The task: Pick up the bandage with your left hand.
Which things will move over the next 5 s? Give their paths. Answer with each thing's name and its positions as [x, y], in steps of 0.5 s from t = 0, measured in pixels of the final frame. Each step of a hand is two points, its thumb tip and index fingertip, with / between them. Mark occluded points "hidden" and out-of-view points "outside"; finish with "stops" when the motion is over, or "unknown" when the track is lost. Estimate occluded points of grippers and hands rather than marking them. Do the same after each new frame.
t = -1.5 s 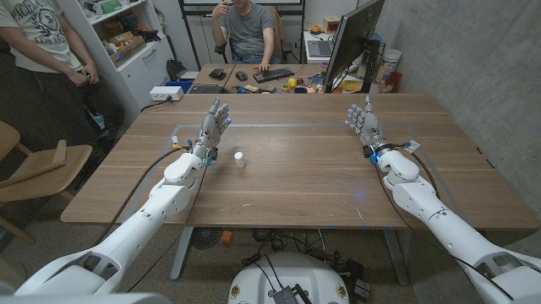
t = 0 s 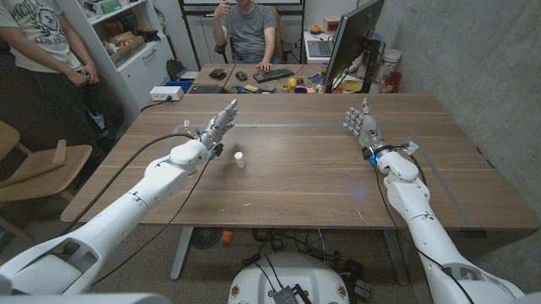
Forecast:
left robot hand: [236, 101]/[237, 111] [250, 108]/[242, 119] [259, 114]/[245, 125] [263, 119]/[247, 128] [265, 120]/[248, 129] [266, 121]/[249, 129] [267, 124]/[249, 131] [266, 130]/[249, 137] [262, 140]/[247, 146] [252, 155]/[242, 157] [247, 159]/[240, 159]

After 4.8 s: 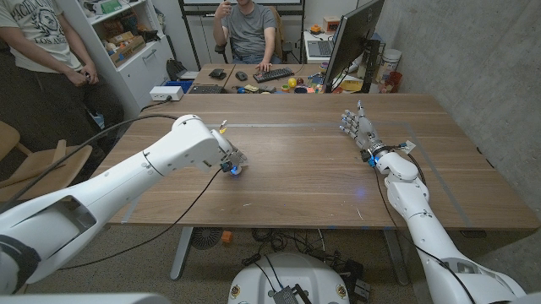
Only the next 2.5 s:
white bandage roll: [237, 166] [237, 154] [238, 143] [232, 109] [229, 86] [227, 82]
left robot hand: [246, 164]/[239, 164] [248, 151]/[241, 152] [249, 138]/[242, 140] [245, 105]/[238, 107] [244, 82]/[233, 87] [243, 79]/[231, 83]

